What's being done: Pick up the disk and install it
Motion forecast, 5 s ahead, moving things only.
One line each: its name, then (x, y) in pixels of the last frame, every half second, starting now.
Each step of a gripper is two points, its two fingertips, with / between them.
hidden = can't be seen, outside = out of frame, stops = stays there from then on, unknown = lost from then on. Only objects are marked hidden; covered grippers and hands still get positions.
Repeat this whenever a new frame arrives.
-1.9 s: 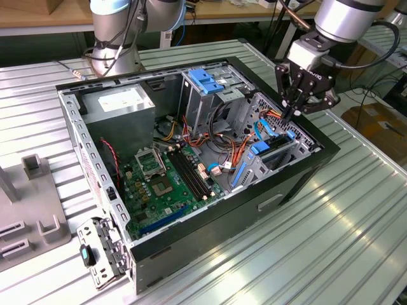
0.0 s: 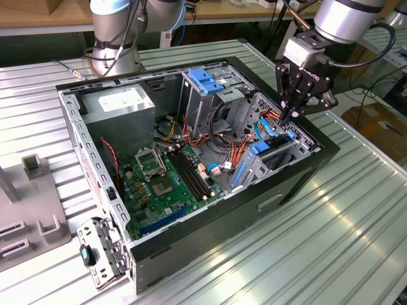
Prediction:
black power connector with coloured wires: (282, 121) (282, 122) (281, 123) (281, 124) (281, 126) (281, 129) (280, 130) stops
gripper: (285, 117)/(287, 120) (284, 117)/(286, 119) (284, 119)/(287, 121) (285, 120)/(287, 122) (285, 122)/(287, 124) (284, 124)/(286, 126) (284, 125)/(286, 127) stops

